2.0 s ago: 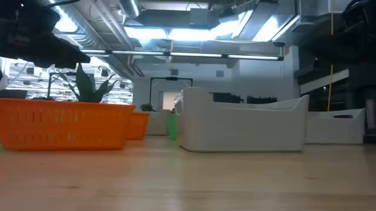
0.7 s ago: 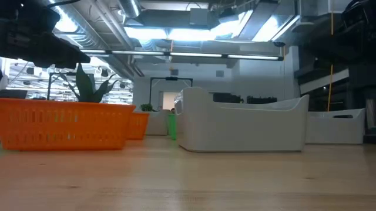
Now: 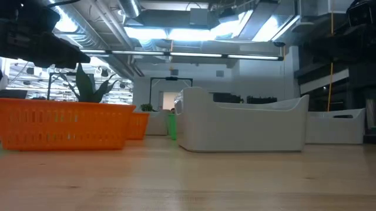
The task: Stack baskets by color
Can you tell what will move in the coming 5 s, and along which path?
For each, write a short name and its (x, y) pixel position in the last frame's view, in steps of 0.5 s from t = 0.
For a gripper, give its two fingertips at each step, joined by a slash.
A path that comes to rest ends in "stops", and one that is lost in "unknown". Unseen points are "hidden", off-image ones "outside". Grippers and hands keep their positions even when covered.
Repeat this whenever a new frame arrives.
robot's left gripper: (89, 60)/(89, 60) (89, 60)/(89, 60) (89, 60)/(89, 60) (89, 60)/(89, 60) (91, 53)/(90, 53) (96, 17)/(96, 17) (94, 4)/(94, 3) (100, 5)/(99, 5) stops
robot's right gripper: (308, 53)/(302, 54) (308, 51)/(302, 52) (308, 50)/(302, 51) (307, 53)/(301, 54) (307, 45)/(302, 46) (312, 18)/(307, 21) outside/(310, 4) (288, 8)/(283, 12) (268, 50)/(266, 52) (241, 74)/(239, 74) (215, 97)/(215, 97)

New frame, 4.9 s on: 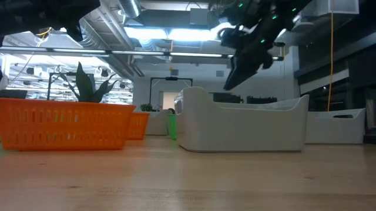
green plastic basket: (197, 127) (197, 127) (197, 127) (196, 124) (197, 125) (196, 126) (195, 127) (205, 120) (258, 83) (282, 72) (287, 80)
robot's right gripper: (223, 95)/(222, 95) (195, 102)/(194, 102) (195, 117)/(194, 117) (195, 120)/(194, 119) (195, 123)/(194, 122) (195, 123)/(195, 123) (197, 131)/(196, 130) (202, 117)/(202, 117) (262, 69)/(262, 69) (301, 68)/(301, 68) (302, 83)/(302, 83)

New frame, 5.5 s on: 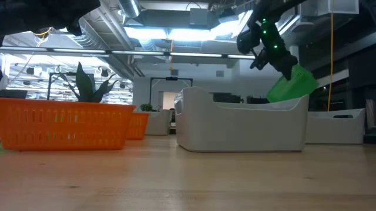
green plastic basket: (291, 87) (287, 92) (284, 96) hidden hidden hidden hidden hidden hidden (294, 128) (294, 128)
white plastic bin: (322, 127) (322, 127) (322, 127) (322, 127) (322, 127) (322, 127) (322, 127) (322, 127) (300, 126) (253, 124) (203, 123)
robot's right gripper: (291, 85)/(291, 85) (284, 92)/(284, 92) (282, 98)/(282, 98) (283, 99)/(282, 98) (282, 99)/(282, 98) (284, 115)/(284, 113) (270, 113)/(271, 112) (263, 89)/(263, 91) (295, 126)/(295, 126) (194, 91)/(194, 92) (254, 95)/(255, 96)

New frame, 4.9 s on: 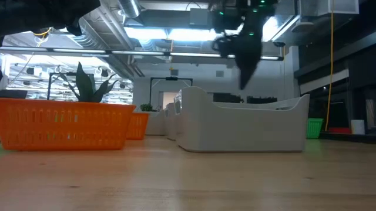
white plastic bin: (203, 123) (203, 123) (203, 123) (203, 123) (203, 123) (199, 114) (190, 91) (180, 68) (166, 66) (144, 96) (145, 98)
robot's left gripper: (100, 3)/(100, 2) (110, 4)/(110, 4) (179, 22)/(180, 22) (202, 53)/(205, 49) (191, 96)/(193, 96) (188, 104)/(190, 104) (187, 129)/(189, 130) (184, 103)/(185, 103) (154, 67)/(154, 67) (139, 93)/(139, 93) (146, 96)/(146, 96)
robot's right gripper: (241, 94)/(242, 95) (269, 71)/(268, 74) (268, 48)/(267, 52) (273, 48)/(271, 52) (274, 49)/(271, 52) (276, 53)/(273, 56) (276, 54)/(274, 57) (276, 54)/(274, 58) (275, 52)/(272, 55) stops

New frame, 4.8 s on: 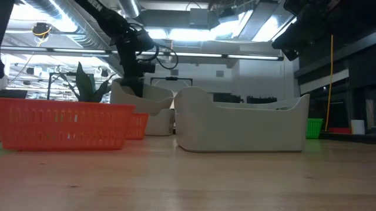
white plastic bin: (142, 98) (145, 102) (146, 103) (149, 103) (150, 102) (151, 101) (146, 102) (145, 103) (147, 103) (147, 103) (146, 108)
robot's left gripper: (142, 97)/(142, 97) (149, 99)/(149, 99) (150, 103)/(150, 104) (154, 96)/(154, 97) (152, 92)/(152, 93) (150, 90)/(150, 90) (147, 90)/(147, 90) (146, 93)/(146, 93) (150, 87)/(150, 87) (147, 85)/(147, 86) (151, 101)/(151, 102)
robot's right gripper: (273, 50)/(270, 53) (273, 50)/(270, 53) (273, 50)/(270, 53) (273, 50)/(271, 53) (276, 55)/(273, 58) (276, 55)/(273, 58) (276, 56)/(274, 59) (276, 56)/(274, 59) (277, 57)/(274, 60) (280, 63)/(278, 66) (280, 63)/(278, 66)

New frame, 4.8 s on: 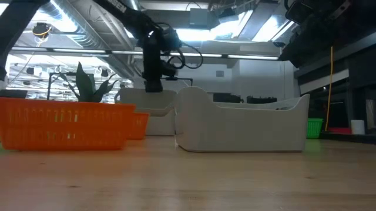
white plastic bin: (147, 104) (146, 115) (146, 115) (146, 115) (146, 115) (146, 115) (146, 115) (146, 115) (146, 115) (148, 115) (152, 116)
white plastic bin: (241, 122) (241, 122) (241, 122) (241, 122) (239, 118) (224, 101) (210, 84) (172, 58) (151, 72) (152, 86) (154, 99)
robot's left gripper: (153, 92)/(153, 94) (153, 100)/(153, 101) (197, 73)/(198, 72) (224, 68)/(226, 66) (228, 94)/(231, 94) (221, 118)/(224, 119) (210, 120)/(210, 120) (167, 42)/(167, 42) (149, 79)/(149, 79) (155, 94)/(155, 94) (156, 104)/(156, 104)
robot's right gripper: (280, 63)/(278, 66) (281, 63)/(278, 66) (278, 64)/(275, 67) (293, 98)/(294, 100) (312, 106)/(312, 107) (315, 107)/(316, 108) (316, 106)/(317, 108) (305, 100)/(306, 102) (301, 98)/(302, 100) stops

